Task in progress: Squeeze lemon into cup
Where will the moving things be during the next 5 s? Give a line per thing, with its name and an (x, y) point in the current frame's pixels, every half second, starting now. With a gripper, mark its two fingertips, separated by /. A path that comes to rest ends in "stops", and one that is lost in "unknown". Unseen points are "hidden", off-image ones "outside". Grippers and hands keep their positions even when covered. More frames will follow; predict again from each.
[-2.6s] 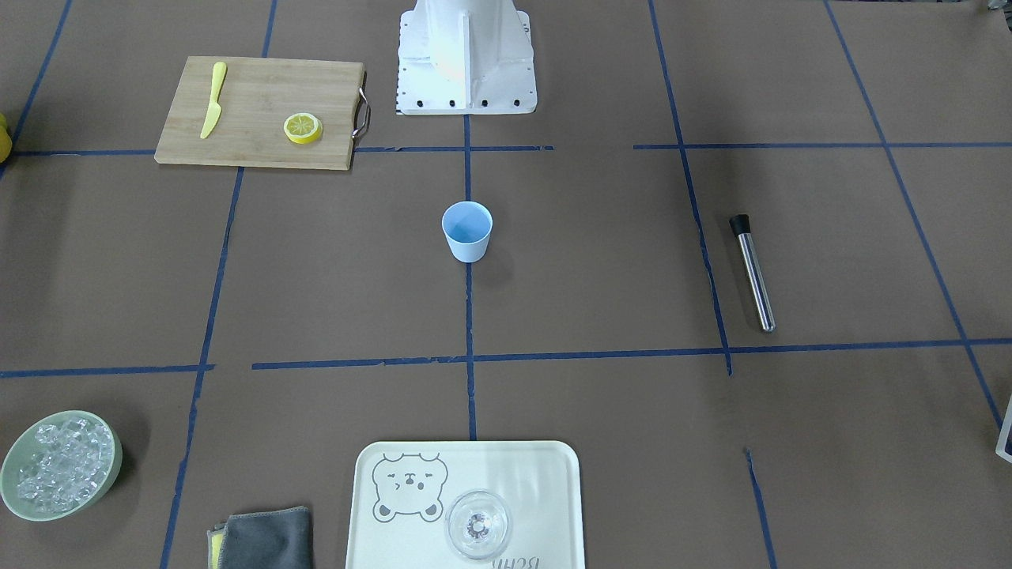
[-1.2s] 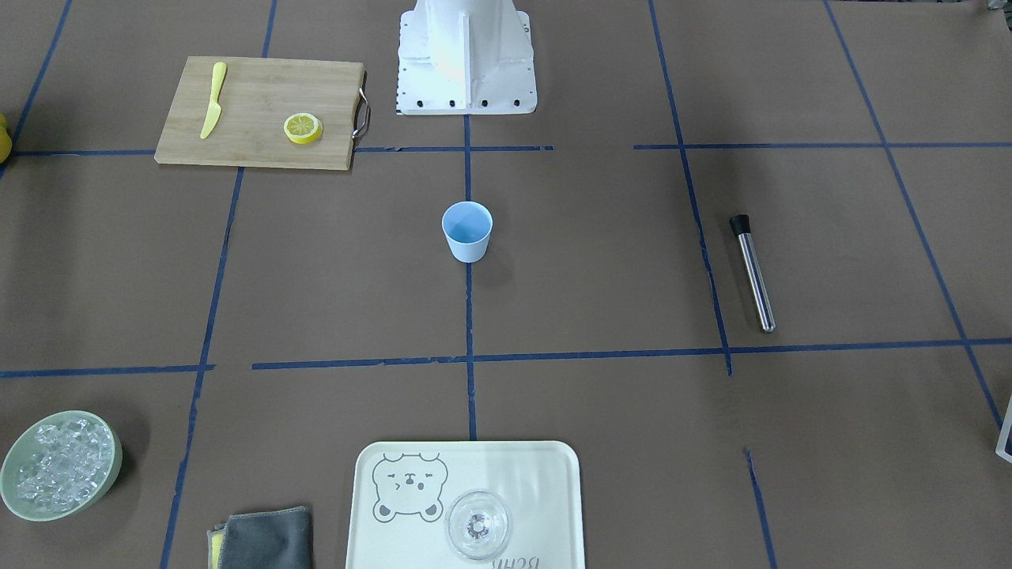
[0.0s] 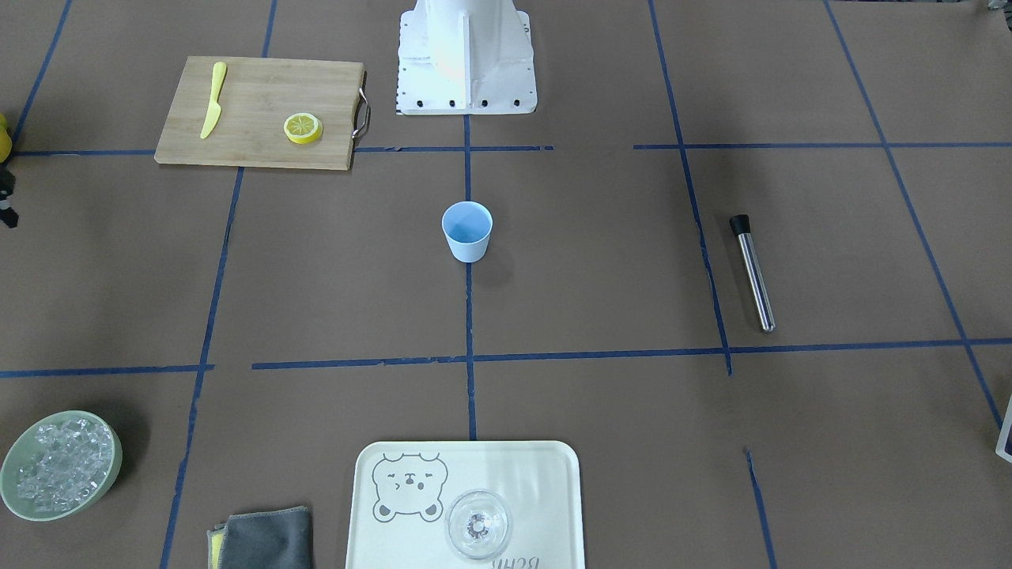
robot's right gripper: (52, 214)/outside (199, 171)/(135, 176) (286, 132)/(231, 135) (319, 123)/(268, 126) (323, 128)/(276, 131) (323, 128)/(278, 131) (324, 127)/(282, 130) (321, 129)/(287, 131) (318, 130)/(292, 132) stops

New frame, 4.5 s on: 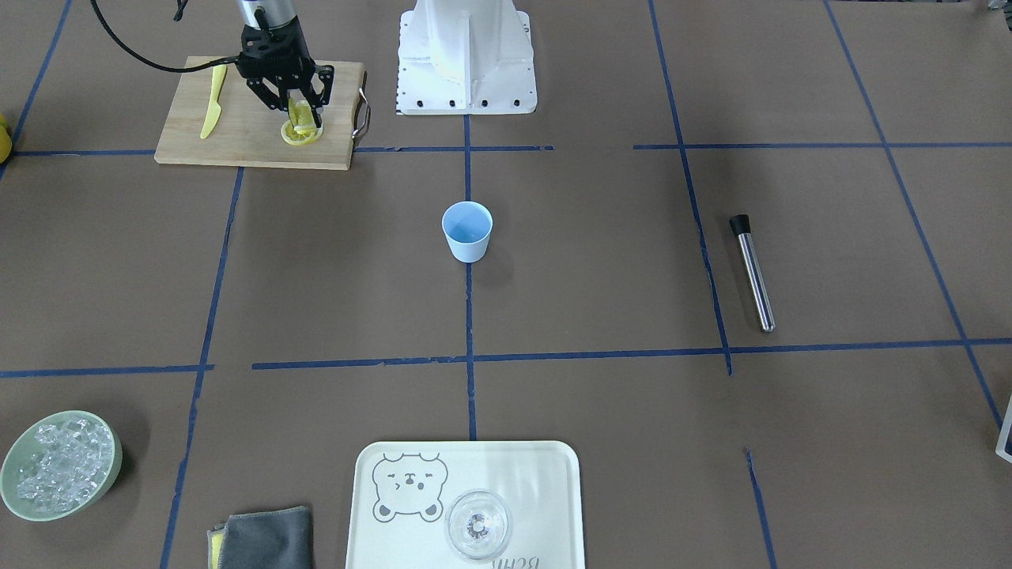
lemon slice: (300, 117) (303, 122) (310, 129) (370, 163) (413, 182) (448, 196) (458, 202) (461, 207) (464, 217) (467, 229) (468, 236)
robot's right gripper: (318, 126)/(298, 128) (317, 132)/(300, 134) (337, 148)/(319, 148) (386, 181)/(367, 180) (438, 191)/(420, 190) (464, 206)/(447, 205) (466, 218)/(447, 217) (475, 218)/(452, 217) (484, 216)/(451, 215) (498, 209)/(440, 208) (476, 228)/(414, 230)

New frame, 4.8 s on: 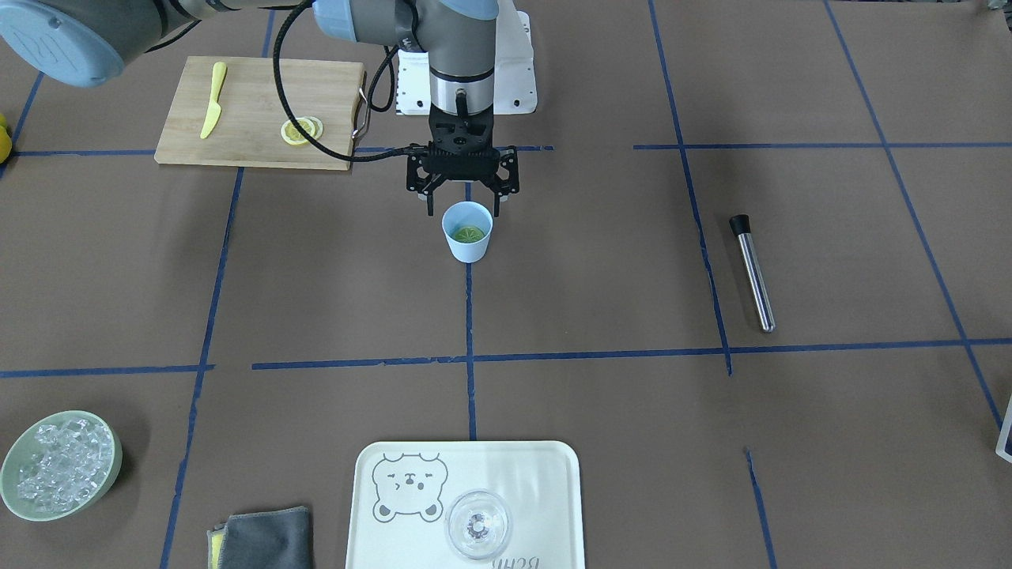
robot's left gripper: outside outside outside outside outside/(966, 245) (898, 298)/(833, 282) (807, 310)/(768, 308) (789, 309)/(752, 308) (782, 306)/(745, 305) stops
robot's right gripper: (493, 214)/(434, 213) (411, 265)/(343, 273) (183, 319)/(100, 342) outside outside outside stops

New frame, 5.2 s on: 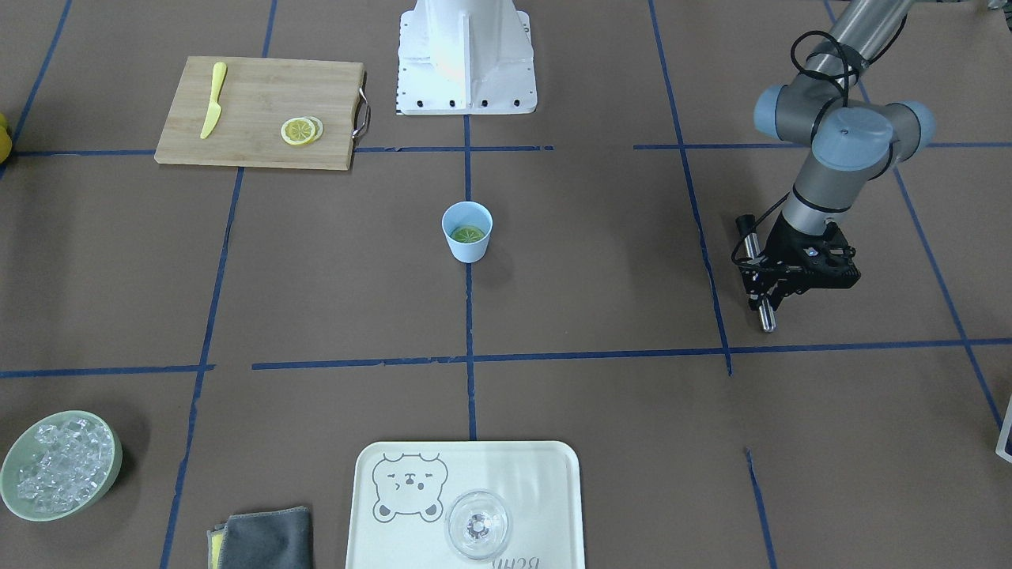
steel muddler with black tip: (757, 273) (738, 279) (719, 285) (682, 274) (592, 217) (530, 202) (472, 193) (465, 203) (460, 213) (453, 208) (446, 187)
robot's left gripper: (770, 309)/(753, 309) (762, 307)/(745, 304) (732, 323)/(713, 316) (680, 314)/(659, 302) (580, 237)/(565, 220) (501, 190)/(488, 171) (458, 201)/(446, 183) (444, 206)/(432, 189) (449, 224)/(437, 209) (444, 213)/(431, 199) (432, 175)/(418, 158)

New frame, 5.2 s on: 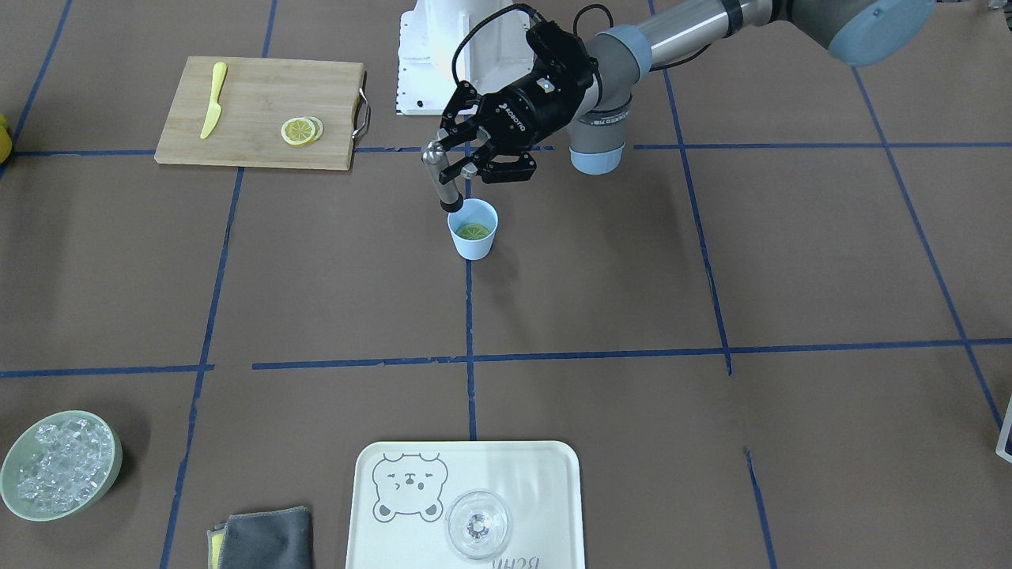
steel muddler with black tip: (443, 179) (444, 187) (507, 215) (605, 248) (702, 259) (793, 272) (787, 280) (777, 281) (770, 277) stops
robot's left gripper: (436, 177)/(422, 159) (434, 196)/(414, 179) (507, 256)/(486, 244) (673, 291)/(652, 283) (768, 296)/(748, 294) (809, 312)/(791, 312) (814, 326)/(797, 326) (791, 318)/(775, 318) (784, 312)/(768, 312) (797, 305)/(751, 301) (910, 316)/(844, 303)

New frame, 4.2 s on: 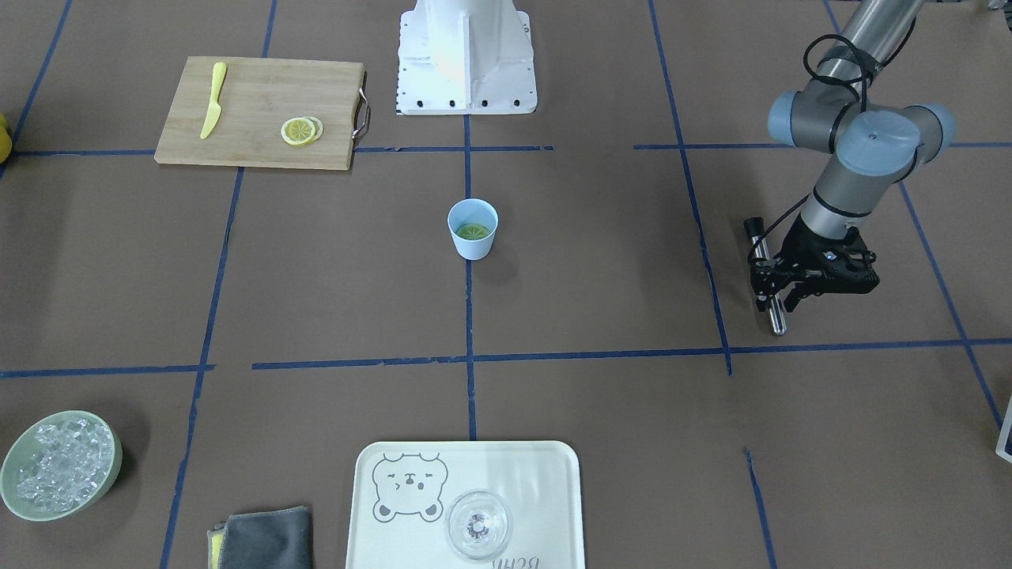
robot's left gripper: (784, 311)/(763, 310) (826, 304)/(769, 296) outside/(939, 294) outside outside outside stops

